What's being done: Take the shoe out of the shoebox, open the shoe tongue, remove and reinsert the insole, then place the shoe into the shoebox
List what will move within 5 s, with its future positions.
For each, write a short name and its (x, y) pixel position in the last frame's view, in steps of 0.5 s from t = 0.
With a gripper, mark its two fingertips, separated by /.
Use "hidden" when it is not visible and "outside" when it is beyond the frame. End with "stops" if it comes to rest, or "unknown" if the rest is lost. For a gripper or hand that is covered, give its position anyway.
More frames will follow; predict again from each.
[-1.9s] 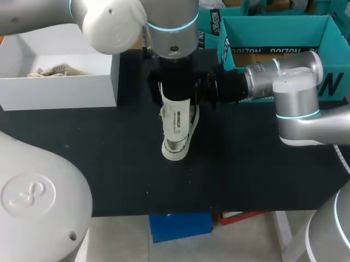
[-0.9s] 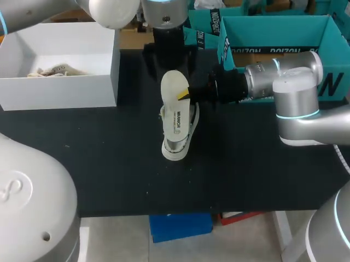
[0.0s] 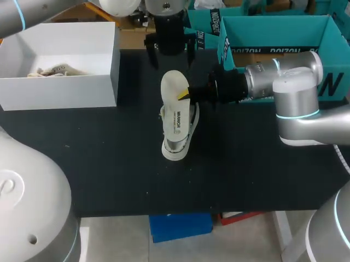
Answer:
robot's left gripper: (189, 65)/(161, 69) (191, 74)/(163, 78) (193, 91)/(163, 95) (196, 101)/(165, 108) (183, 93)/(156, 105) (173, 92)/(156, 104) (168, 93)/(155, 107) (149, 104)/(145, 122) (150, 110)/(148, 127) (157, 106)/(156, 124) (156, 97)/(158, 116)

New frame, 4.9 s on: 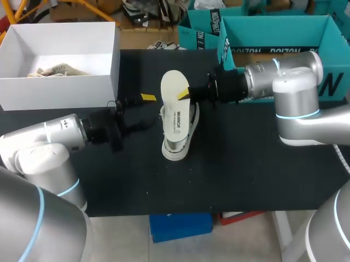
white insole: (176, 105) (176, 105) (176, 105) (176, 105) (176, 105) (175, 104) (171, 108) (162, 124) (151, 144) (144, 155) (147, 157)
robot's left gripper: (155, 100)/(157, 119) (163, 88)/(164, 106) (170, 96)/(170, 104) (172, 100)/(172, 106) (173, 102)/(173, 105) (174, 100)/(174, 101) (171, 102)/(171, 103) (162, 120)/(162, 121) (149, 140)/(148, 141) (143, 150)/(142, 152) (147, 152)/(147, 152)
robot's right gripper: (177, 99)/(177, 99) (177, 99)/(177, 99) (177, 99)/(177, 99) (177, 99)/(177, 99) (177, 99)/(177, 99) (177, 98)/(177, 99) (176, 90)/(180, 104) (187, 94)/(196, 116) (201, 104)/(212, 126) (210, 114)/(223, 138) (213, 116)/(226, 139)

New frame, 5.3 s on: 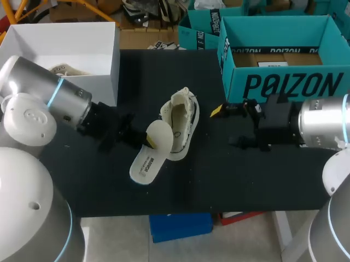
white insole: (152, 152) (162, 147) (167, 137) (169, 139) (166, 143) (168, 140) (172, 134) (173, 129) stops
robot's left gripper: (153, 147)/(152, 148) (163, 143)/(162, 144) (168, 133)/(167, 134) (171, 135)/(170, 136) (168, 139)/(167, 140) (170, 136)/(169, 136) (174, 130)/(173, 131) (176, 124)/(175, 125) (178, 123)/(177, 124) (183, 118)/(175, 124) (178, 128)/(172, 133)

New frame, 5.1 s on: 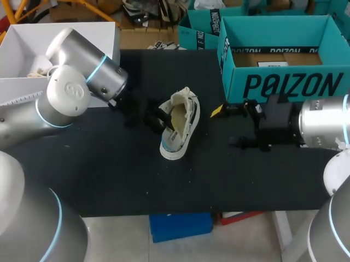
white insole: (175, 127) (174, 124) (176, 123) (177, 122) stops
robot's left gripper: (176, 130)/(171, 134) (171, 130)/(170, 131) (173, 128)/(172, 129) (175, 126)/(174, 127) (178, 125)/(176, 126) (177, 129)/(171, 134) (174, 134)/(172, 135) (177, 134)/(176, 135) (179, 118)/(168, 129) (171, 122)/(166, 124) (165, 130)/(165, 130)

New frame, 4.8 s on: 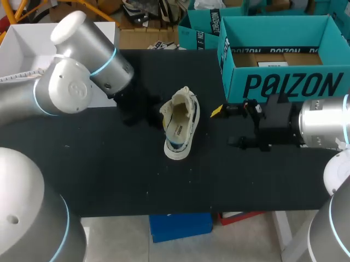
robot's left gripper: (165, 128)/(165, 128) (167, 134)/(167, 134) (170, 139)/(170, 139) (168, 133)/(168, 133) (173, 138)/(173, 138) (174, 144)/(174, 144) (177, 146)/(177, 146) (178, 133)/(178, 133) (164, 118)/(164, 118) (162, 102)/(162, 102) (172, 87)/(172, 87)

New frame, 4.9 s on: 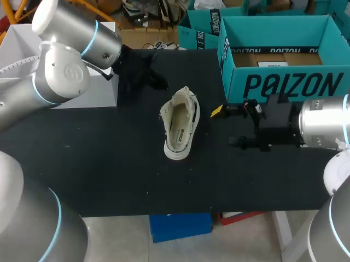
robot's left gripper: (168, 88)/(168, 88) (185, 96)/(185, 96) (179, 111)/(179, 111) (172, 103)/(172, 103) (152, 93)/(149, 95) (153, 97)/(142, 100) (160, 109)/(147, 111) (167, 115)/(153, 116) (170, 122)/(157, 122) (172, 126)/(162, 126) (169, 127)/(168, 127)

